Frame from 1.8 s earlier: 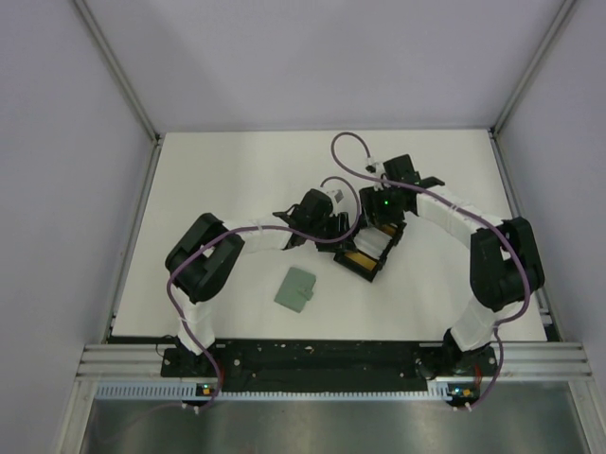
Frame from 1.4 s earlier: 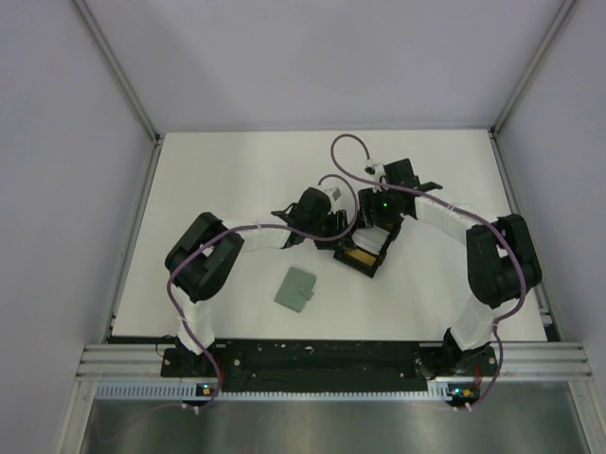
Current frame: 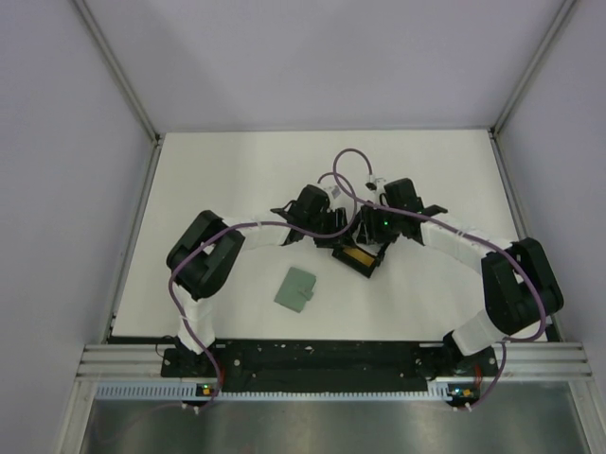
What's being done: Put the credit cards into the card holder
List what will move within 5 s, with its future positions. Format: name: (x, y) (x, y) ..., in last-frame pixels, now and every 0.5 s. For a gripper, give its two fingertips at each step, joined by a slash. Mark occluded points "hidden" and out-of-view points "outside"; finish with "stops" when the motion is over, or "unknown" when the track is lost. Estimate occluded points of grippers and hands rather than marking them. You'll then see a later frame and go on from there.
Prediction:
robot's left gripper: (341, 245)/(354, 244) (340, 242)/(352, 240) (340, 242)/(352, 240) (340, 242)/(352, 240) (339, 241)/(351, 240) (339, 241)/(351, 240) (338, 241)/(350, 240) (338, 240)/(349, 239) (339, 240)/(350, 239) (341, 238)/(349, 238) (336, 236)/(343, 237)
robot's right gripper: (357, 241)/(366, 239) (359, 237)/(370, 235) (363, 223)/(374, 222) (360, 231)/(370, 229) (361, 218)/(373, 217) (363, 221)/(374, 219) (368, 219)/(371, 219) (371, 218)/(371, 218) (373, 216)/(374, 216) (372, 214)/(372, 214) (374, 225)/(374, 225)

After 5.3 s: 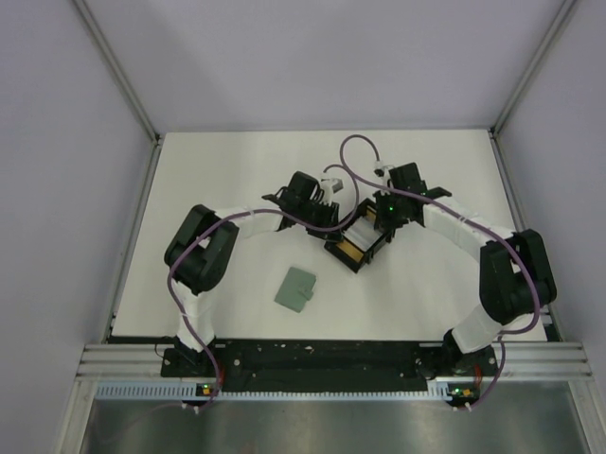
black card box: (360, 236) (364, 245) stops
grey credit card with black stripe: (369, 227) (373, 236) (373, 238) (373, 238) (374, 238) (374, 237) (374, 236) (374, 236) (377, 236) (378, 231) (370, 259)
robot's left gripper: (337, 238)/(342, 240) (339, 246)/(343, 248) (339, 246)/(342, 248) (338, 247)/(342, 249) (338, 247)/(341, 249) (337, 246)/(340, 248) (337, 244)/(341, 247) (338, 243)/(341, 246) (336, 237)/(345, 242) (329, 234)/(341, 239) (293, 229)/(314, 230)
robot's right gripper: (375, 227)/(375, 227) (374, 230)/(377, 229) (366, 233)/(379, 231) (372, 234)/(375, 234) (376, 232)/(376, 232) (376, 230)/(376, 230) (377, 227)/(379, 227) (378, 229)/(379, 228) (383, 230)/(383, 230) (384, 218)/(384, 218) (370, 246)/(370, 246)

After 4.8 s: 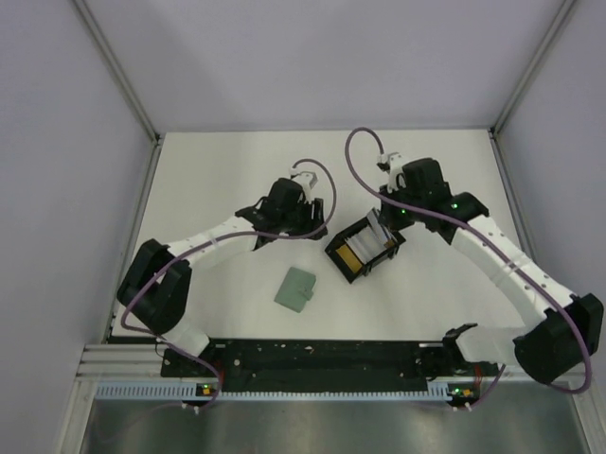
grey credit card with black stripe: (379, 227) (366, 292) (371, 303) (365, 299) (331, 285) (301, 279) (313, 287) (324, 291) (325, 290) (326, 288) (320, 285)
robot's left gripper: (308, 228)/(325, 231) (272, 249)/(295, 246) (261, 259)/(285, 255) (264, 260)/(286, 256) (260, 271)/(285, 266) (251, 282)/(275, 273) (257, 284)/(280, 277) (278, 288)/(290, 285) (288, 292)/(295, 291) (288, 292)/(297, 291) (286, 289)/(304, 288)
robot's right gripper: (378, 221)/(378, 221) (371, 299)/(371, 299) (370, 296)/(370, 296) (370, 298)/(370, 298) (331, 280)/(331, 280) (295, 271)/(295, 271) (314, 283)/(314, 283) (327, 286)/(327, 286) (326, 285)/(326, 285) (326, 284)/(326, 284) (319, 282)/(319, 282)

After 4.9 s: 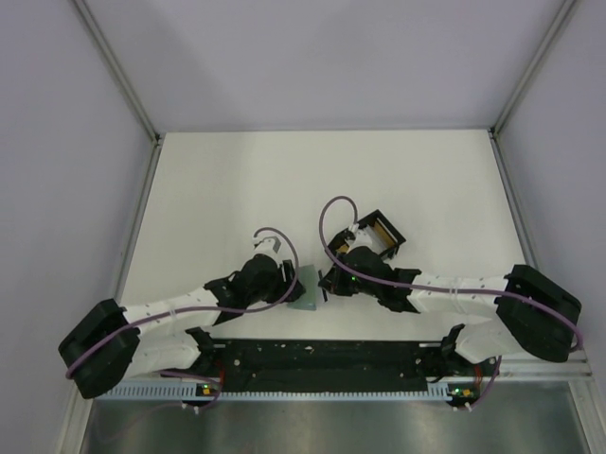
green card holder: (303, 288) (300, 288) (295, 291) (290, 292) (275, 297) (281, 294) (307, 291) (302, 290) (297, 292) (298, 297) (301, 298)
grey credit card with black stripe: (322, 286) (308, 284) (298, 286) (293, 288) (288, 291) (288, 291) (311, 283) (307, 285) (298, 290) stops
robot's left gripper: (287, 290)/(304, 289) (274, 280)/(295, 278) (265, 278)/(287, 274) (267, 280)/(282, 277) (272, 281)/(272, 281) (276, 279)/(276, 279) (302, 273)/(302, 273) (283, 274)/(283, 274) (267, 287)/(268, 287) (266, 291)/(276, 288) (274, 294)/(277, 294)
robot's right gripper: (320, 282)/(320, 282) (307, 281)/(307, 281) (293, 282)/(293, 282) (290, 284)/(290, 284) (287, 287)/(287, 287) (287, 287)/(287, 287) (316, 278)/(316, 278) (306, 281)/(306, 281) (293, 286)/(293, 286) stops

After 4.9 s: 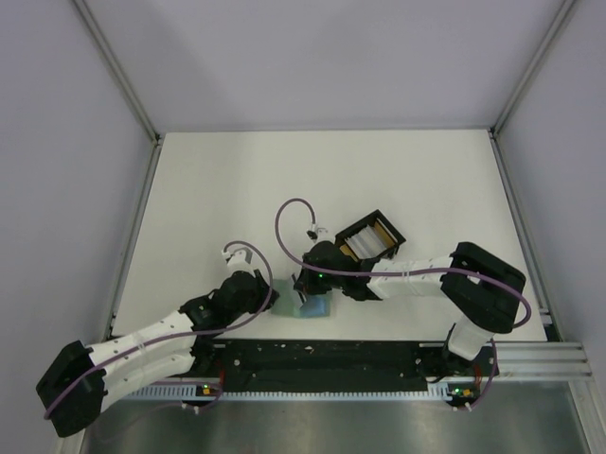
grey credit card with black stripe: (298, 289) (302, 291) (308, 287) (313, 282) (321, 279) (336, 288) stops
robot's left gripper: (273, 294)/(277, 294) (268, 296)/(285, 292) (271, 294)/(288, 290) (287, 291)/(288, 291) (285, 292)/(285, 292) stops
robot's right gripper: (295, 286)/(295, 286) (299, 287)/(299, 287) (307, 286)/(307, 286) (307, 286)/(307, 286) (323, 270)/(323, 270) (336, 283)/(336, 283) stops

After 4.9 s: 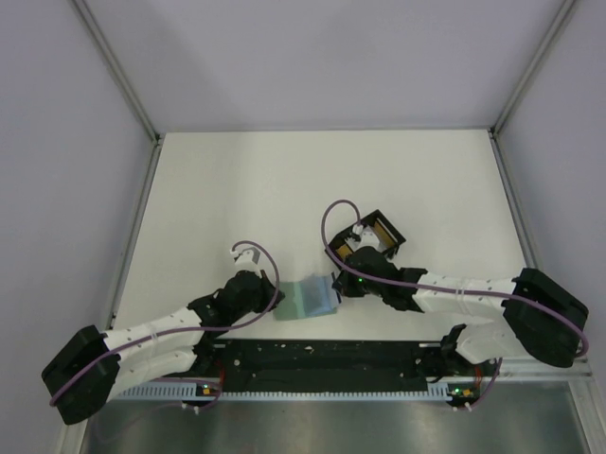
grey credit card with black stripe: (335, 288) (335, 287) (335, 288) (333, 288) (325, 289) (315, 287) (313, 276) (301, 286) (319, 297) (311, 293) (314, 290)
robot's right gripper: (334, 284)/(334, 284) (335, 282)/(335, 282) (336, 282)/(336, 282) (332, 284)/(332, 284) (316, 285)/(316, 285) (314, 284)/(314, 284) (312, 273)/(312, 273) (297, 279)/(297, 279) (318, 291)/(318, 291) (310, 288)/(310, 288) (309, 286)/(309, 286)

